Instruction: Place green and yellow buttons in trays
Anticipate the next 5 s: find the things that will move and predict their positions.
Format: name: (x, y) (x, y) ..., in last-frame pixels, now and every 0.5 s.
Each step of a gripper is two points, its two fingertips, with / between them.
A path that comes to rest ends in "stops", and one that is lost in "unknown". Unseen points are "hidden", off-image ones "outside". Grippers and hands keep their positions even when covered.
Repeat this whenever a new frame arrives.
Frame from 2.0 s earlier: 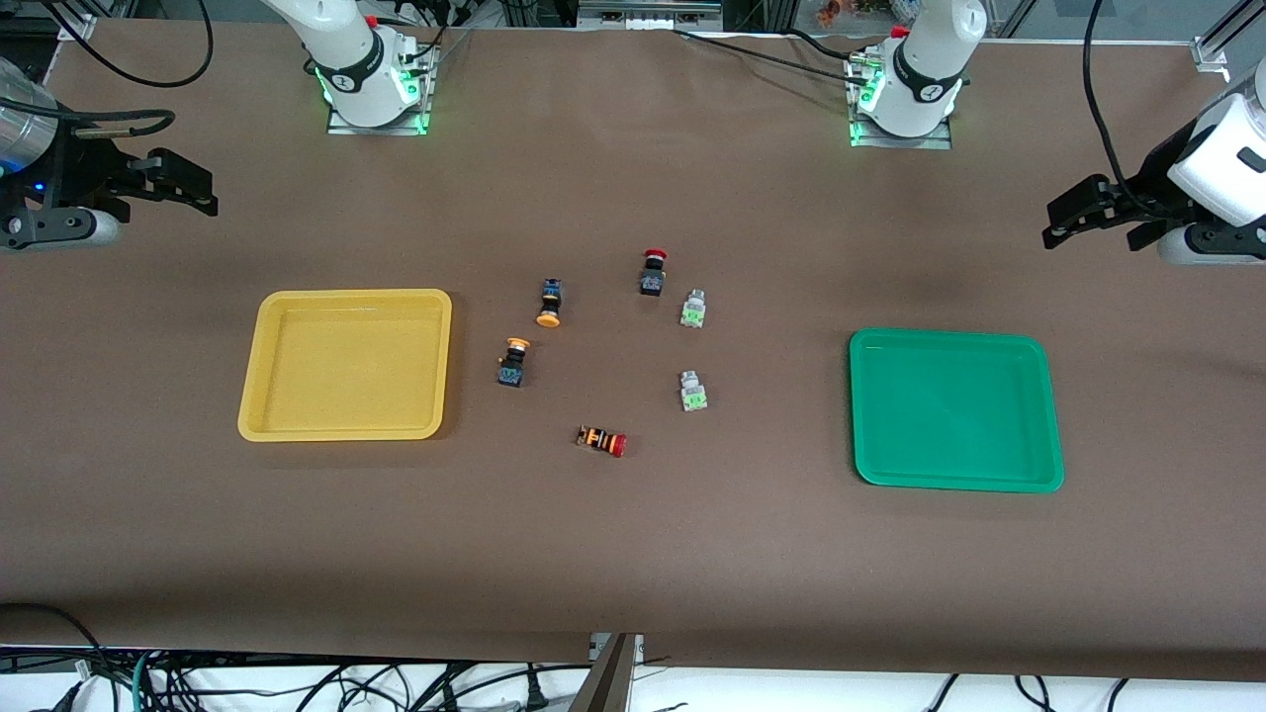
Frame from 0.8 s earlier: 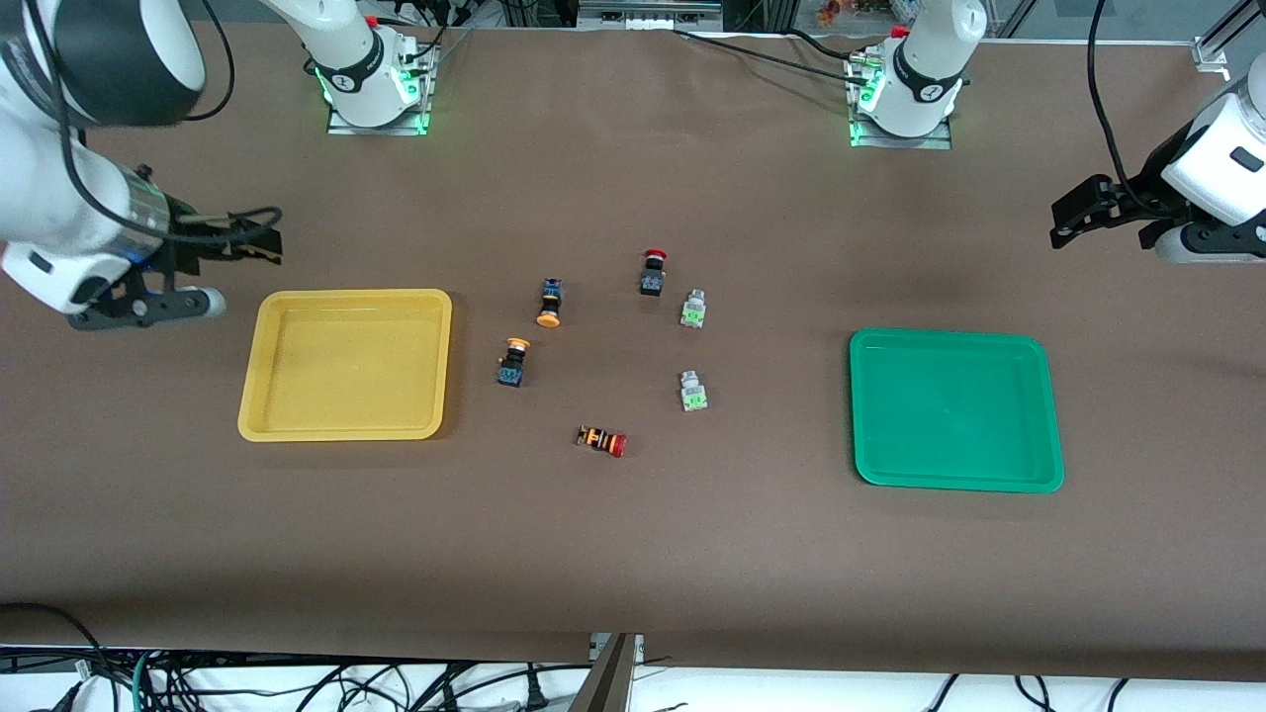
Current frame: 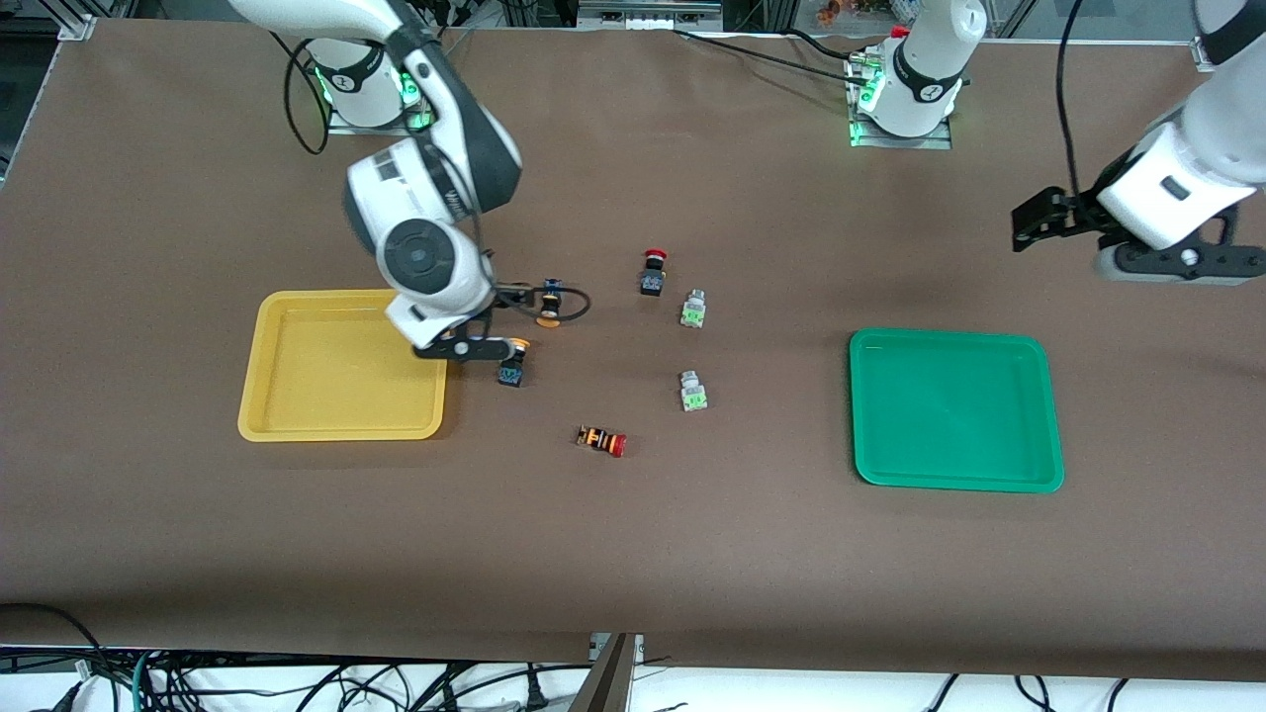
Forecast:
yellow-capped push button: (550, 303) hidden hidden hidden hidden (305, 344) hidden hidden hidden (309, 344) (309, 344)
robot's left gripper: (1016, 245)/(1095, 248) (882, 284)/(948, 297) (771, 324)/(828, 334) (692, 312)/(744, 318) (682, 315)/(732, 320) (675, 312)/(724, 316) (673, 308)/(722, 313) (673, 296)/(710, 301) (685, 308)/(705, 311) (785, 333)/(809, 336) (919, 386)/(942, 394)
robot's right gripper: (456, 301)/(514, 303) (521, 288)/(573, 296) (534, 291)/(579, 297) (547, 296)/(564, 298) (438, 318)/(458, 318) (304, 335)/(324, 335) (296, 334)/(315, 334) (294, 345)/(342, 342) (404, 358)/(459, 355) (464, 368)/(516, 369) (482, 371)/(521, 373)

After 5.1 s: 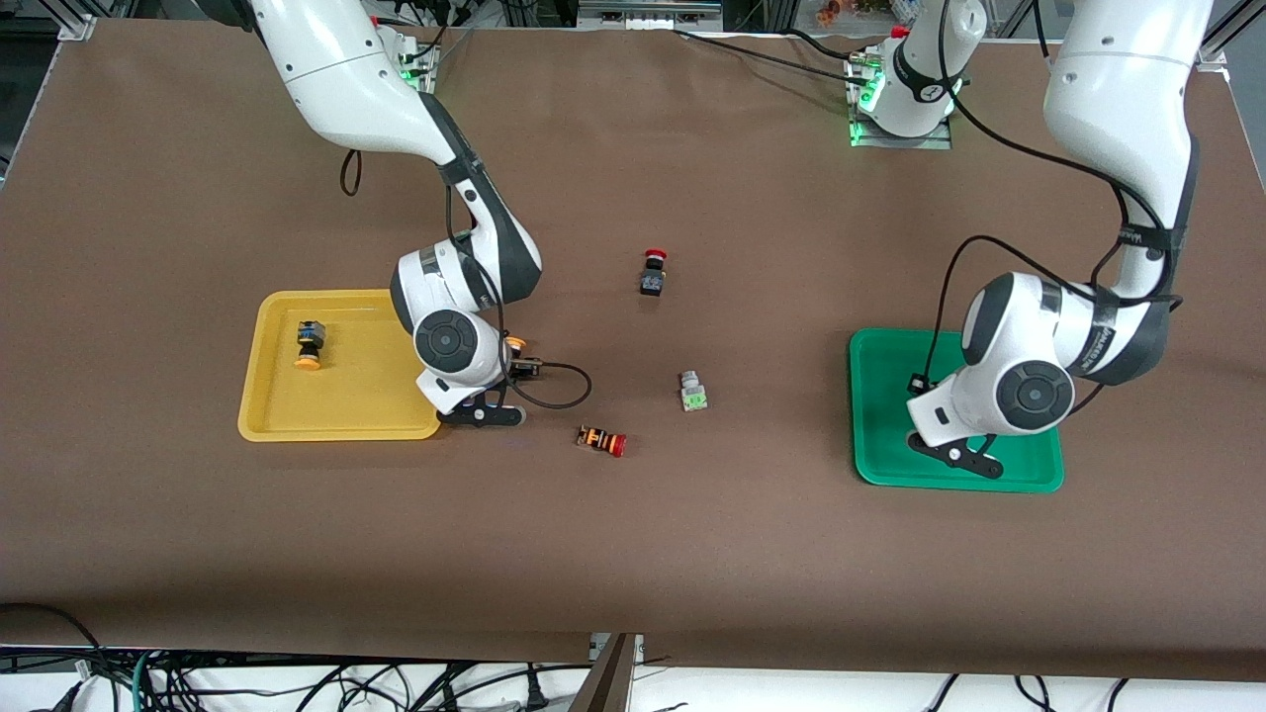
yellow-capped push button: (512, 362) (498, 360) hidden hidden hidden hidden hidden (366, 370) stops
robot's left gripper: (926, 394)/(949, 402) (892, 401)/(932, 418) (786, 384)/(844, 392) (677, 402)/(731, 397) (665, 399)/(717, 394) (683, 399)/(707, 396) (738, 405)/(762, 403) (880, 412)/(906, 419) (966, 418)/(989, 430) (938, 408)/(992, 436) (935, 353)/(1009, 374)
robot's right gripper: (487, 371)/(519, 373) (486, 371)/(510, 373) (404, 373)/(429, 371) (353, 379)/(376, 376) (338, 380)/(387, 371) (305, 372)/(362, 362) (224, 318)/(289, 306) (116, 228)/(194, 217) (110, 206)/(192, 196) (108, 211)/(190, 202) (105, 216)/(188, 207)

